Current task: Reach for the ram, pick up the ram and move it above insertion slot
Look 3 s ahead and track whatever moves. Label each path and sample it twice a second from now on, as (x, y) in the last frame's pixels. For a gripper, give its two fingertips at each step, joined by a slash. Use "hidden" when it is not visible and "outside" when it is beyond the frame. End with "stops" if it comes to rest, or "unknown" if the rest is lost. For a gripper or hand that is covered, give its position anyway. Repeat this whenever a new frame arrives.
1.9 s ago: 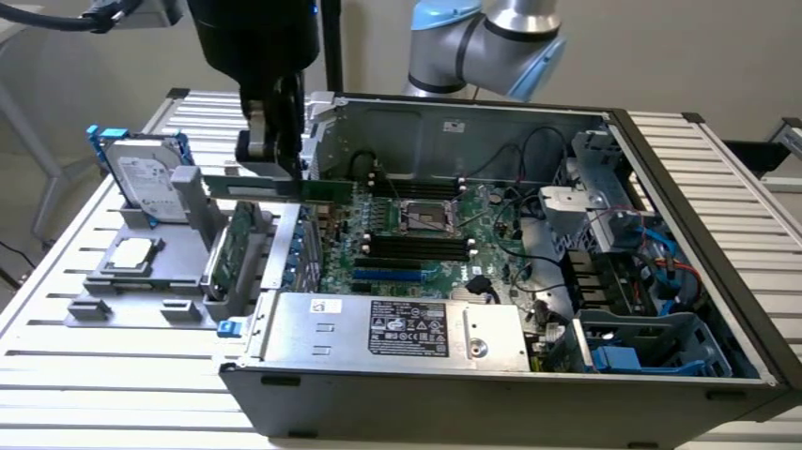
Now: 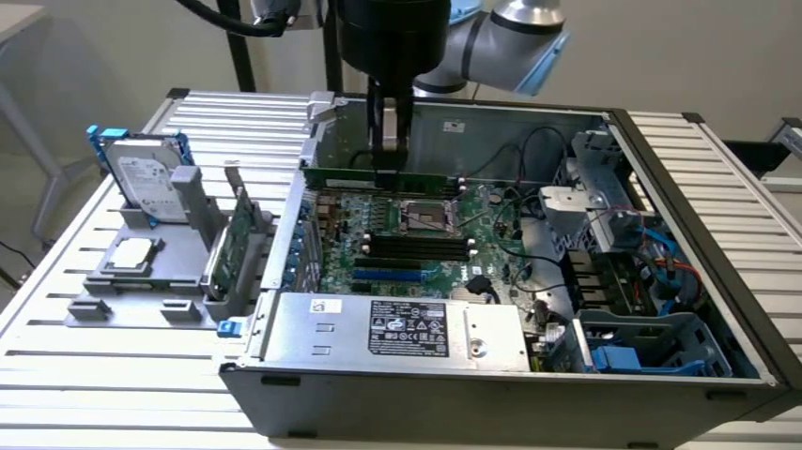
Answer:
green RAM stick: (375, 181) (387, 174) (400, 166) (412, 158) (420, 149) (423, 139) (424, 134)
gripper: (390, 183)/(390, 185) (407, 177)/(407, 179) (419, 169)/(419, 171) (427, 159)/(427, 162) (431, 149)/(431, 151) (433, 139)/(433, 141) (434, 133)/(435, 135)

